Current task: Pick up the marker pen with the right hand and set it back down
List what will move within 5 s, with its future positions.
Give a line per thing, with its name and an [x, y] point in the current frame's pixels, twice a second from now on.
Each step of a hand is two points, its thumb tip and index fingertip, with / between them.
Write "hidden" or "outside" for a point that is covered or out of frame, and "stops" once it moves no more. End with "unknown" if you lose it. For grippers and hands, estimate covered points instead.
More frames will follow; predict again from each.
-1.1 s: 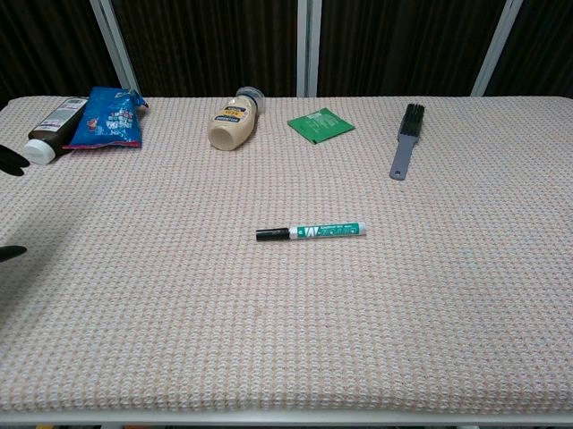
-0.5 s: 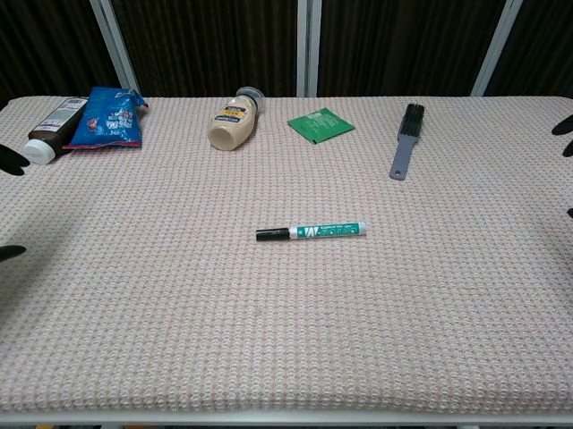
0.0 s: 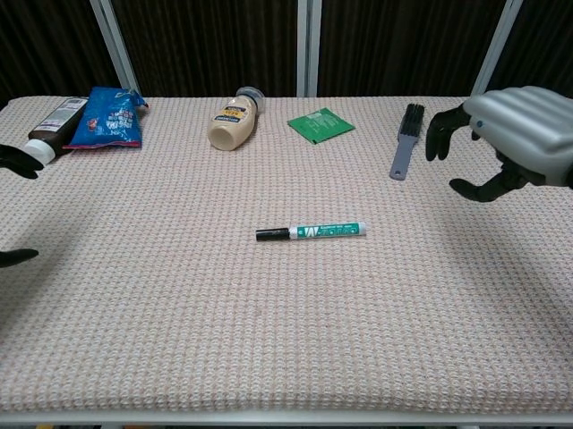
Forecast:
green and white marker pen: [326, 231] [326, 231] [326, 231] [326, 231] [328, 232] [336, 202] [324, 146] [299, 117] [276, 115] [268, 118] [269, 117]
black marker cap: [273, 234] [273, 234] [273, 234] [273, 234] [278, 245] [284, 212] [269, 148] [243, 113] [221, 109] [212, 113] [212, 113]
left robot hand: [39, 253]/[43, 167] [44, 255]/[49, 171] [43, 256]/[49, 172] [38, 258]/[45, 175] [35, 258]/[43, 176] [47, 240]/[50, 167] [104, 178]/[112, 114] [157, 121]/[160, 81] [195, 122]/[193, 82] [207, 132]/[208, 98] [203, 129]/[201, 103]
right robot hand: [450, 183]/[431, 159] [393, 226]/[373, 209] [366, 231]/[348, 214] [348, 233]/[331, 217] [342, 235]/[328, 224] [348, 206]/[336, 194] [336, 154]/[324, 139] [312, 127]/[302, 110] [289, 125]/[281, 108] [281, 127]/[273, 110] [281, 127]/[273, 110]

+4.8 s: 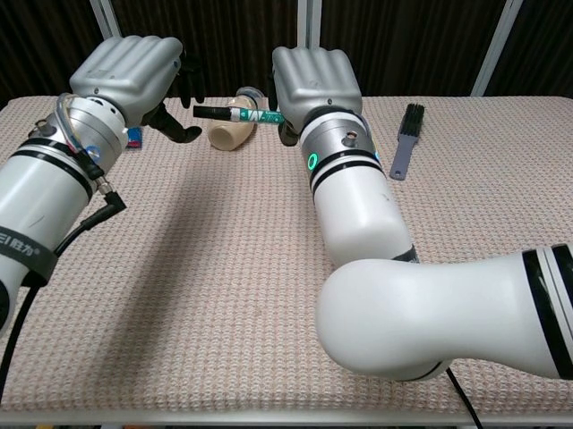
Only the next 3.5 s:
green and white marker pen: [269, 117] [269, 116] [265, 126] [265, 130] [260, 133] [315, 148] [360, 187] [368, 217]
black marker cap: [212, 113] [212, 113] [210, 116] [211, 118] [204, 127] [170, 137] [152, 189] [142, 216]
left robot hand: [201, 131]/[201, 101] [204, 128]/[202, 106] [207, 122]/[205, 102] [208, 124]/[204, 109] [201, 133]/[197, 119] [167, 142]/[163, 129] [147, 189]/[144, 168] [129, 198]/[133, 138]
right robot hand: [281, 127]/[273, 110] [281, 127]/[273, 110] [277, 138]/[269, 121] [277, 141]/[269, 124] [285, 146]/[276, 129] [333, 159]/[324, 143] [381, 194]/[369, 167] [406, 211]/[387, 140]

